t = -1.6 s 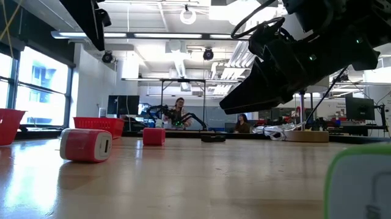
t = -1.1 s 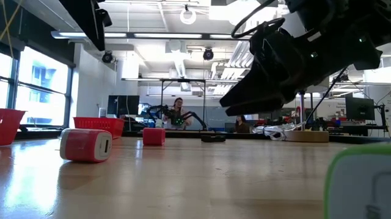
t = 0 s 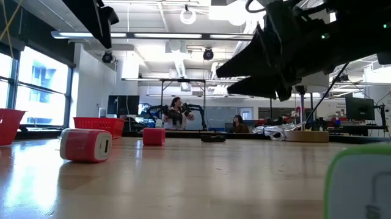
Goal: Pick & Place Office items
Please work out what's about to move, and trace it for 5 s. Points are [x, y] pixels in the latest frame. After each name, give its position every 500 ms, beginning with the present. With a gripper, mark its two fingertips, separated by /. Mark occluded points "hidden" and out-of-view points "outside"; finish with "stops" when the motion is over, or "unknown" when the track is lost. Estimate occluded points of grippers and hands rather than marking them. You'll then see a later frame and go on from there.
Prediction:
robot's left gripper: [110, 47]/[102, 39] [119, 43]/[111, 34] [125, 39]/[117, 30] [136, 59]/[126, 56] [149, 95]/[142, 96] [157, 111]/[151, 111] [157, 119]/[152, 119] [160, 125]/[154, 123] [159, 129]/[154, 128] [156, 130]/[150, 129] [155, 130]/[150, 129]
robot's right gripper: [217, 76]/[227, 91] [216, 84]/[224, 97] [220, 87]/[227, 102] [231, 85]/[235, 103] [232, 89]/[237, 106] [232, 90]/[237, 106] [233, 92]/[238, 108] stops

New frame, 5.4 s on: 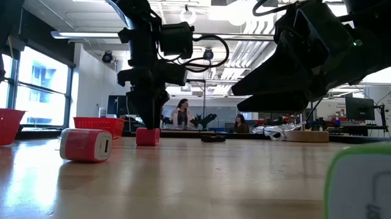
red USB wall charger: [148, 137] [145, 137] [144, 137] [144, 137] [144, 137] [144, 132] [145, 119] [134, 95] [122, 74] [113, 84] [106, 96]
robot's left gripper: [155, 130]/[150, 129] [152, 134]/[146, 133] [147, 141]/[140, 142] [145, 145]/[138, 146] [144, 146]/[139, 146] [146, 145]/[141, 147] [150, 131]/[145, 133] [144, 88]/[142, 88] [123, 80]/[124, 80] [113, 88]/[116, 87] [104, 101]/[109, 101]
robot's right gripper: [233, 93]/[238, 109] [233, 94]/[238, 109] [233, 94]/[238, 109] [233, 94]/[238, 109] [233, 96]/[239, 111] [234, 97]/[239, 111] [233, 98]/[239, 111] [234, 99]/[239, 112] [231, 99]/[238, 113] [232, 100]/[239, 113] [232, 103]/[239, 115]

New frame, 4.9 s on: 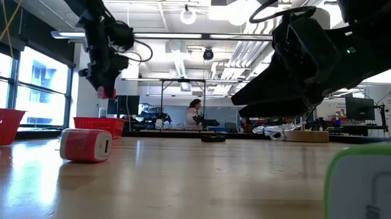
red USB wall charger: [106, 92] [104, 109] [101, 117] [100, 119] [98, 120] hidden hidden hidden hidden hidden hidden
robot's left gripper: [105, 97]/[110, 97] [100, 114]/[105, 114] [97, 122]/[102, 123] [96, 125]/[101, 126] [93, 125]/[98, 126] [91, 125]/[98, 126] [93, 113]/[101, 117] [106, 99]/[114, 97] [105, 96]/[110, 93] [109, 92]/[112, 90] [106, 90]/[105, 87]
robot's right gripper: [232, 103]/[239, 115] [232, 103]/[239, 115] [233, 104]/[239, 116] [233, 106]/[240, 118] [234, 107]/[241, 119] [234, 107]/[241, 119] [234, 109]/[241, 120] [238, 112]/[242, 124] [245, 122]/[245, 131] [233, 131]/[238, 135] [227, 139]/[231, 144]

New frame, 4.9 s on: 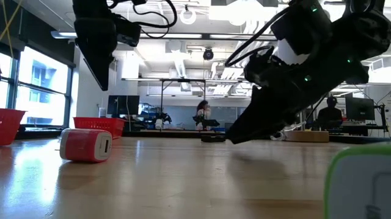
robot's right gripper: [226, 137]/[232, 142] [227, 139]/[230, 144] [235, 141]/[231, 149] [238, 142]/[237, 146] [270, 126]/[270, 126] [296, 144]/[294, 134] [313, 135]/[309, 127] [319, 132]/[311, 134] [299, 116]/[295, 121] [295, 103]/[293, 114] [309, 97]/[303, 105]

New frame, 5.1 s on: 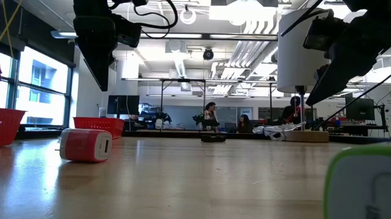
robot's left gripper: [106, 90]/[105, 87] [105, 90]/[104, 87] [105, 90]/[104, 86] [100, 90]/[97, 83] [97, 90]/[95, 81] [96, 90]/[93, 80] [99, 89]/[93, 79] [122, 84]/[118, 70] [186, 28]/outside [192, 16]/outside [169, 41]/[160, 19]
robot's right gripper: [313, 95]/[307, 104] [317, 90]/[308, 102] [312, 83]/[303, 97] [312, 83]/[303, 97] [312, 83]/[303, 97] [312, 83]/[303, 97] [285, 36]/[275, 59] outside outside outside [236, 13]/[235, 27]

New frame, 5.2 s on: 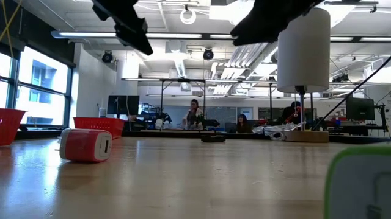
robot's left gripper: [152, 53]/[142, 33] [148, 54]/[139, 36] [143, 58]/[132, 42] [138, 62]/[126, 47] [134, 64]/[121, 50] [134, 64]/[122, 49] [134, 64]/[122, 49] [136, 64]/[125, 50] [137, 64]/[126, 49] [137, 64]/[126, 50] [149, 43]/[138, 24]
robot's right gripper: [230, 33]/[233, 42] [224, 88]/[228, 90] [232, 129]/[234, 128] [228, 118]/[229, 115] [219, 108]/[217, 102] [215, 128]/[209, 123] [219, 138]/[211, 133] [218, 136]/[211, 132] [214, 132]/[207, 129] [223, 133]/[216, 131] [213, 125]/[206, 121]

